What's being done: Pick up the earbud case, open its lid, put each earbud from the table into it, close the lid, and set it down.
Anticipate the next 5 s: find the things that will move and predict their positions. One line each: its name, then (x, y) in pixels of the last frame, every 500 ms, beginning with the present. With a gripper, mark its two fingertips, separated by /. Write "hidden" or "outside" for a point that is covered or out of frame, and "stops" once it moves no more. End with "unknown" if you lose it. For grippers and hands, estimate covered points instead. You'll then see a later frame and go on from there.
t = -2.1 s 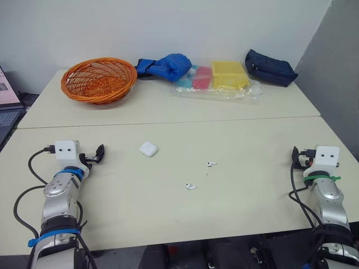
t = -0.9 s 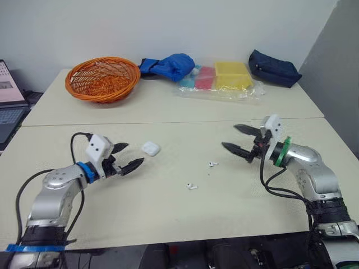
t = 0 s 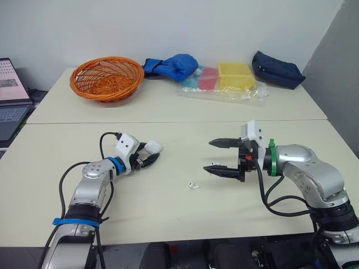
white earbud case: (153, 147) (169, 128) (186, 128) (191, 130) (193, 132) (197, 130) (202, 127) (190, 133) stops
left gripper: (147, 143)/(160, 153) (167, 120)/(174, 137) (184, 117)/(187, 137) (190, 118)/(191, 140) (192, 120)/(192, 142) (189, 118)/(189, 142) (183, 113)/(181, 140) (188, 123)/(183, 143) (190, 124)/(187, 142) (190, 123)/(186, 139) (189, 127)/(187, 137)
right gripper: (203, 168)/(209, 143) (209, 151)/(217, 132) (194, 145)/(203, 131) (186, 143)/(196, 132) (186, 141)/(196, 133) (190, 138)/(199, 132) (197, 134)/(205, 126) (186, 140)/(195, 131) stops

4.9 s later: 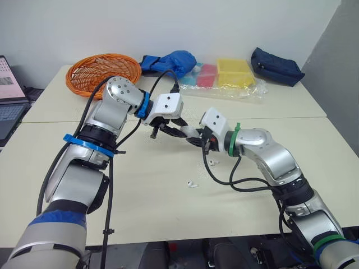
white earbud case: (190, 133) (189, 133) (189, 133) (189, 132) (189, 134) (191, 135) (193, 138) (194, 138) (195, 139) (184, 119) (177, 114)
left gripper: (189, 127)/(187, 137) (189, 127)/(186, 139) (189, 127)/(186, 141) (190, 126)/(187, 142) (189, 128)/(187, 138) (189, 130)/(191, 141) (190, 135)/(194, 144) (191, 136)/(196, 146) (193, 138)/(198, 148) (182, 120)/(188, 126) (175, 116)/(182, 121)
right gripper: (186, 139)/(195, 130) (186, 139)/(194, 130) (186, 139)/(194, 130) (186, 139)/(194, 130) (186, 140)/(194, 129) (188, 144)/(197, 124) (196, 144)/(206, 120) (196, 144)/(206, 120) (201, 135)/(213, 113) (211, 133)/(222, 111) (206, 148)/(215, 128)

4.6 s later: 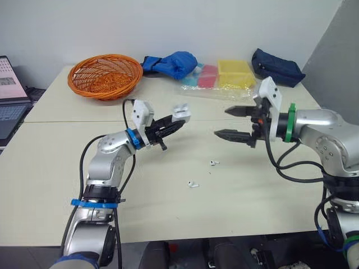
white earbud case: (181, 114) (176, 114) (170, 115) (165, 115) (164, 116) (166, 117) (168, 121) (169, 122) stops
white earbud: (192, 184) (192, 184) (192, 184) (192, 184) (222, 178) (265, 185) (278, 184) stops
left gripper: (179, 115)/(186, 120) (174, 116)/(181, 121) (169, 117)/(176, 121) (164, 118)/(172, 122) (163, 118)/(171, 122) (165, 120)/(173, 124) (166, 123)/(174, 127) (167, 124)/(175, 128) stops
right gripper: (214, 133)/(224, 111) (204, 152)/(212, 133) (195, 171)/(200, 154) (186, 190)/(187, 176) (216, 182)/(217, 174) (260, 189)/(260, 182) (273, 187)/(273, 181) (275, 187)/(276, 176) (279, 190)/(280, 176) (282, 192)/(282, 179) (278, 191)/(279, 179)

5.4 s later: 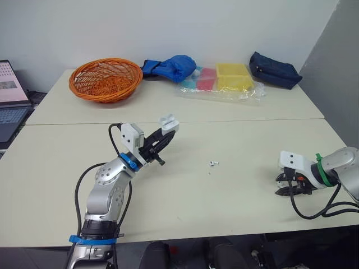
white earbud case: (169, 124) (169, 124) (172, 121) (179, 114) (183, 109) (185, 106) (186, 103) (187, 103) (181, 106) stops
white earbud: (280, 184) (281, 183) (259, 163) (203, 113) (182, 95) (183, 99) (184, 103) (185, 105) (178, 109) stops
left gripper: (168, 127)/(176, 131) (167, 127)/(175, 131) (170, 124)/(178, 127) (178, 115)/(187, 119) (182, 111)/(191, 115) (183, 109)/(192, 113) (183, 108)/(193, 112) (184, 107)/(194, 112) (178, 110)/(187, 114) stops
right gripper: (275, 193)/(275, 180) (278, 188)/(278, 180) (256, 166)/(257, 160) (198, 114)/(204, 110) (175, 96)/(184, 91) (175, 99)/(185, 93) (175, 102)/(186, 96) (182, 101)/(191, 94) (211, 156)/(218, 143) (209, 168)/(215, 150) (208, 168)/(210, 157)

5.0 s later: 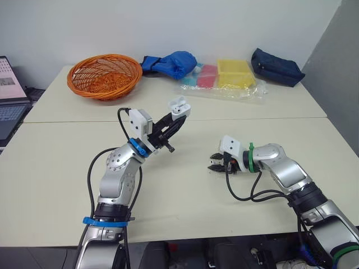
white earbud case: (179, 108) (181, 109) (183, 110) (183, 109) (182, 113) (181, 114) (181, 113) (186, 108) (192, 104) stops
white earbud: (177, 110) (179, 111) (181, 112) (180, 112) (179, 115) (179, 116) (179, 114) (184, 109) (189, 106) stops
white earbud: (214, 163) (244, 173) (275, 183) (278, 186) (278, 186) (277, 186) (264, 163) (213, 82) (199, 90) (198, 95) (197, 100)
left gripper: (177, 112)/(186, 115) (179, 112)/(188, 116) (181, 113)/(190, 117) (180, 113)/(190, 117) (179, 116)/(189, 119) (178, 118)/(188, 121) (179, 116)/(189, 119) (183, 111)/(193, 115) (188, 107)/(198, 112) stops
right gripper: (208, 168)/(210, 157) (238, 177)/(240, 169) (269, 187)/(271, 180) (279, 197)/(280, 182) (276, 196)/(278, 180) (272, 192)/(275, 178) (260, 166)/(262, 160) (207, 84)/(214, 78) (195, 90)/(201, 86) (194, 96)/(201, 90) (193, 100)/(203, 91)

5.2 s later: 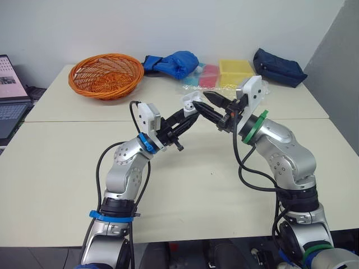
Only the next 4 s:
white earbud case: (192, 104) (197, 109) (202, 115) (203, 119) (204, 122) (199, 117) (193, 155) (187, 163) (188, 164)
white earbud: (190, 106) (194, 111) (198, 116) hidden hidden hidden hidden hidden hidden
white earbud: (197, 101) (202, 107) (208, 113) hidden hidden hidden hidden hidden hidden
left gripper: (189, 108)/(200, 113) (193, 112)/(204, 118) (197, 117)/(207, 123) (198, 119)/(208, 125) (199, 120)/(209, 127) (195, 116)/(204, 121) (193, 157)/(196, 159) (189, 163)/(192, 164) (133, 139)/(146, 154)
right gripper: (192, 101)/(203, 92) (202, 96)/(209, 90) (211, 91)/(215, 87) (209, 97)/(213, 94) (204, 106)/(208, 103) (217, 102)/(223, 93) (221, 167)/(228, 141) (217, 178)/(223, 152) (223, 173)/(229, 147)

